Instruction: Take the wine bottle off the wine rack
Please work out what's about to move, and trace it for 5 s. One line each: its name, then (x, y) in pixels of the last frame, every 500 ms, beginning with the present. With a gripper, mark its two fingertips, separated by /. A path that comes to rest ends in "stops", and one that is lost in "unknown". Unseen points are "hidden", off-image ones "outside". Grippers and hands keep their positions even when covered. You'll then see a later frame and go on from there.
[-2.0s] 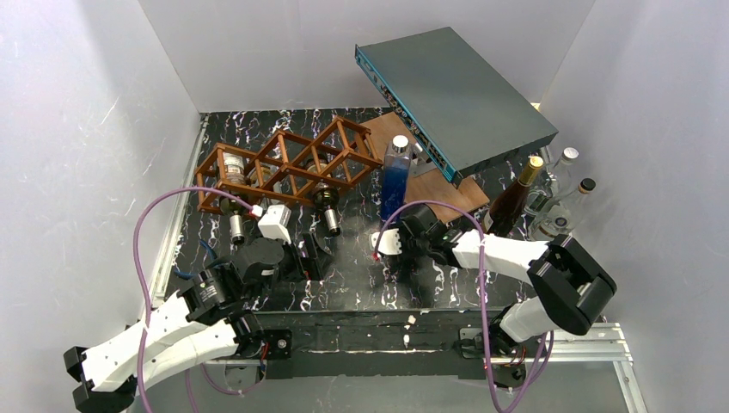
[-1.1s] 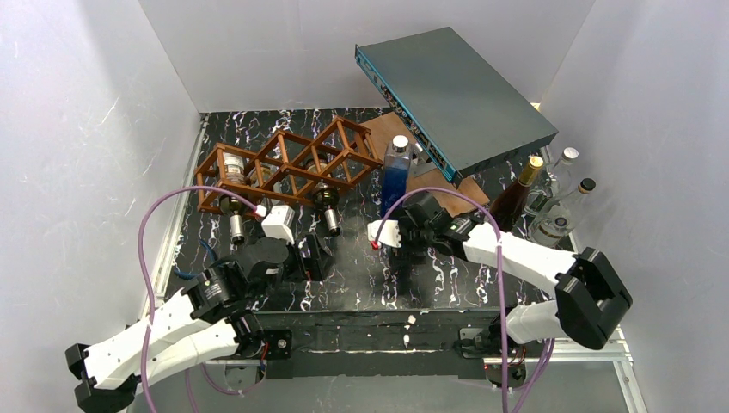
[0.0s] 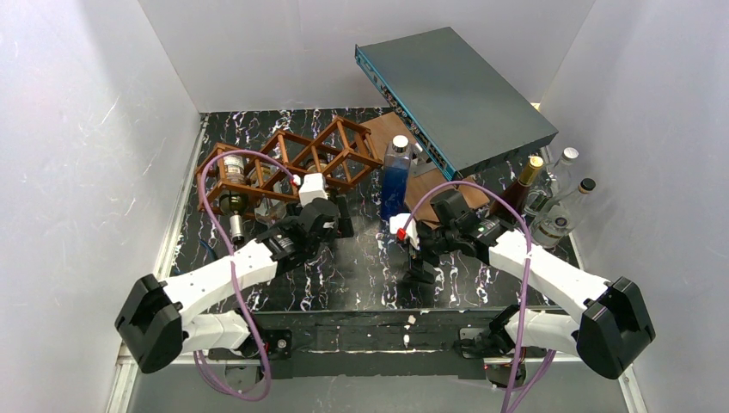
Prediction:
left gripper: (330, 203)/(350, 232) (328, 208)/(347, 225) (328, 210)/(346, 222) (328, 210)/(344, 219) (324, 213)/(340, 222) (319, 221)/(335, 230) (321, 220)/(338, 230) (326, 218)/(344, 227) (326, 214)/(345, 225) (324, 211)/(345, 230) (302, 210)/(324, 231)

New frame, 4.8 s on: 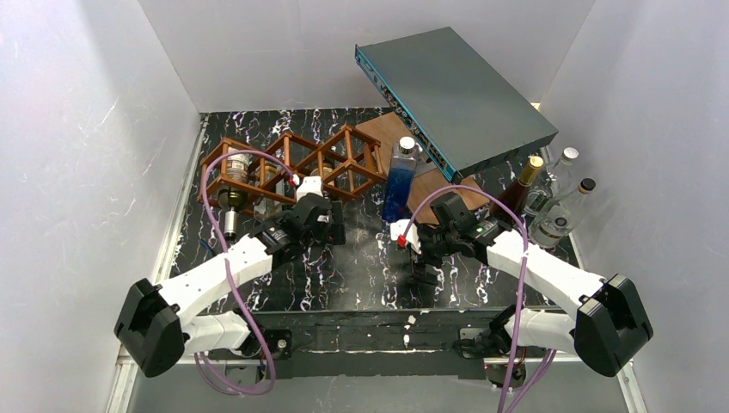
green wine bottle with white label: (233, 188) (234, 188) (235, 188) (236, 188) (236, 188) (236, 187) (236, 191) (235, 201) (233, 208) (233, 214) (234, 222)
left gripper: (321, 210)/(343, 236) (280, 210)/(302, 226) (240, 210)/(261, 216) (226, 212)/(247, 213) (227, 215)/(247, 215) (226, 219)/(243, 219) (226, 229)/(242, 228) (229, 247)/(245, 245) (230, 256)/(246, 253) (232, 264)/(248, 260) (234, 274)/(250, 269)

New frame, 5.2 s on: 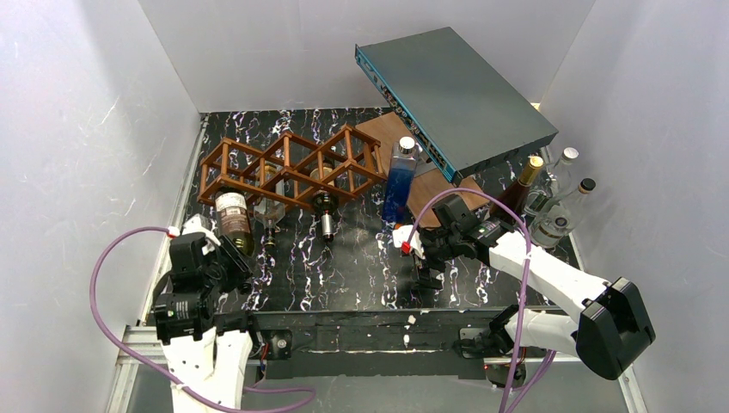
green wine bottle with white label: (235, 226) (239, 231) (260, 237) (281, 233) (312, 235) (350, 240) (375, 249) (385, 251) (386, 255) (387, 259) (389, 263)
left gripper: (236, 278)/(252, 274) (240, 286)/(255, 279) (252, 287)/(273, 276) (260, 283)/(286, 273) (280, 266)/(302, 271) (317, 248)/(330, 270) (348, 244)/(355, 273) (364, 242)/(367, 272) (370, 242)/(372, 272) (372, 242)/(376, 274) (372, 237)/(378, 274)
right gripper: (416, 266)/(429, 287) (417, 266)/(431, 289) (417, 266)/(431, 289) (417, 266)/(431, 289) (415, 262)/(426, 287) (405, 248)/(412, 279) (396, 240)/(405, 272) (391, 240)/(400, 271) (385, 247)/(394, 276) (384, 253)/(396, 280) (385, 254)/(396, 283)

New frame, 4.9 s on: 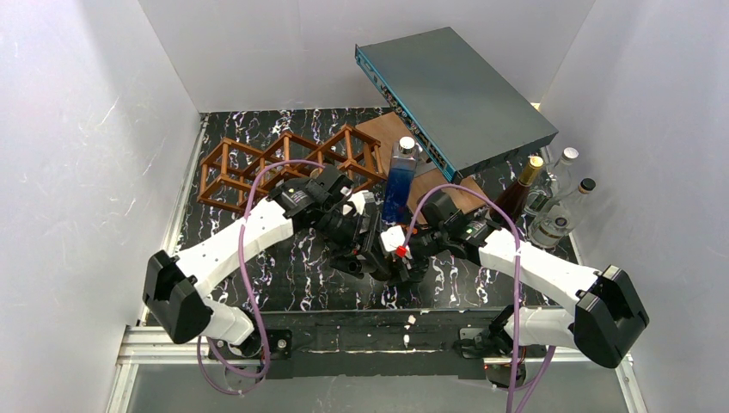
green wine bottle with white label: (388, 262) (390, 265) (391, 263) (393, 259) (394, 260) (394, 261) (388, 263) (369, 265) (331, 254) (298, 246) (275, 246)
left gripper: (374, 238)/(379, 276) (368, 232)/(375, 269) (342, 234)/(358, 266) (351, 224)/(367, 258) (372, 223)/(386, 262) (379, 228)/(387, 257) (376, 235)/(382, 252) (358, 238)/(364, 251) (328, 229)/(329, 243) (298, 221)/(299, 235) (269, 219)/(278, 229)
right gripper: (385, 254)/(396, 283) (385, 254)/(396, 284) (384, 248)/(395, 282) stops

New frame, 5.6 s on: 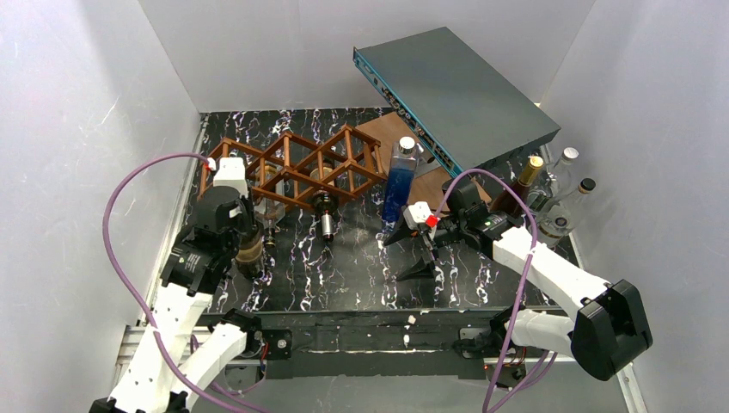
green wine bottle with white label: (248, 246) (226, 235) (209, 229) (200, 225) (192, 223) (186, 222) stops
left gripper: (236, 217)/(253, 221) (208, 197)/(229, 199) (177, 185)/(207, 184) (161, 182)/(200, 174) (143, 181)/(195, 164) (128, 184)/(189, 154) (119, 190)/(180, 147) (143, 188)/(196, 165) (225, 179)/(255, 216) (254, 198)/(275, 237) (261, 204)/(280, 236)

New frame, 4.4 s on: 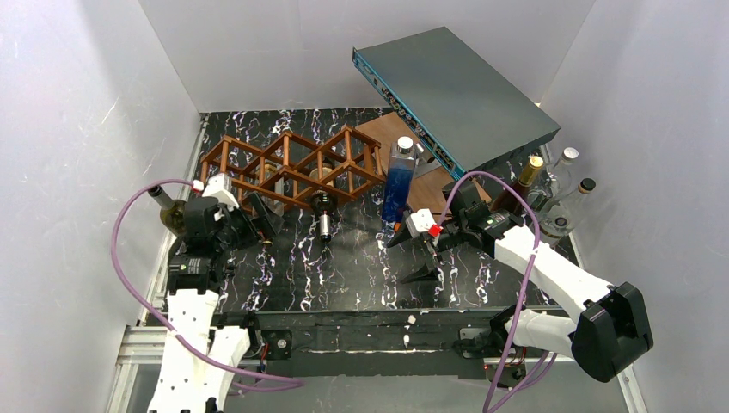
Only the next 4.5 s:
left gripper: (252, 195)/(273, 237) (259, 204)/(280, 237) (263, 204)/(280, 232) (263, 209)/(278, 228) (262, 212)/(275, 229) (261, 212)/(274, 228) (259, 214)/(272, 231) (256, 222)/(269, 237) (257, 229)/(270, 244) (257, 235)/(271, 250)

